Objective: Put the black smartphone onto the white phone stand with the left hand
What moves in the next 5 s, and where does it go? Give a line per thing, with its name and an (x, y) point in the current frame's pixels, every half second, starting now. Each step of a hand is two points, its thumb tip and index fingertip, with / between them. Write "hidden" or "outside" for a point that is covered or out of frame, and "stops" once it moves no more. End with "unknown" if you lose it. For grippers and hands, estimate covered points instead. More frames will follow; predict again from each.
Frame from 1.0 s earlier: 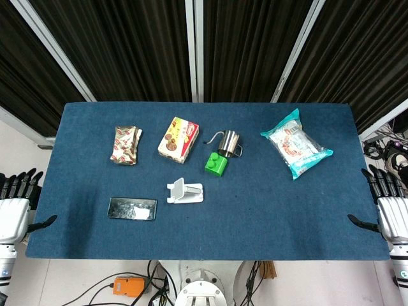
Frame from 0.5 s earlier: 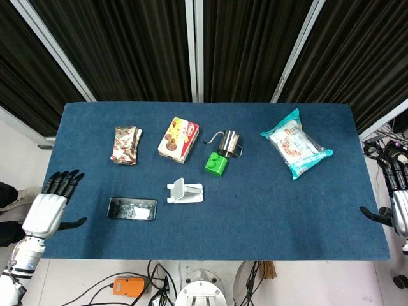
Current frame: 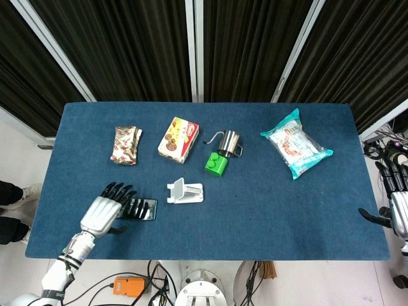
black smartphone: (133, 209) (133, 209) (133, 209) (135, 207) (138, 205) (138, 196) (157, 185) (169, 180) (176, 181) (179, 183) (180, 185)
left robot hand: (126, 228)/(136, 192) (134, 226)/(143, 193) (136, 225)/(145, 194) (139, 221)/(147, 194) (143, 219)/(150, 193) (143, 208)/(147, 183) (162, 197)/(164, 169) (176, 189)/(175, 164) (182, 190)/(180, 165) (186, 194)/(184, 168) (187, 196)/(185, 170)
right robot hand: (358, 209)/(375, 162) (361, 211)/(379, 164) (362, 212)/(381, 165) (361, 212)/(380, 166) (356, 214)/(375, 167) (360, 213)/(379, 166) (360, 214)/(378, 167) (361, 216)/(380, 169) (362, 218)/(382, 171) stops

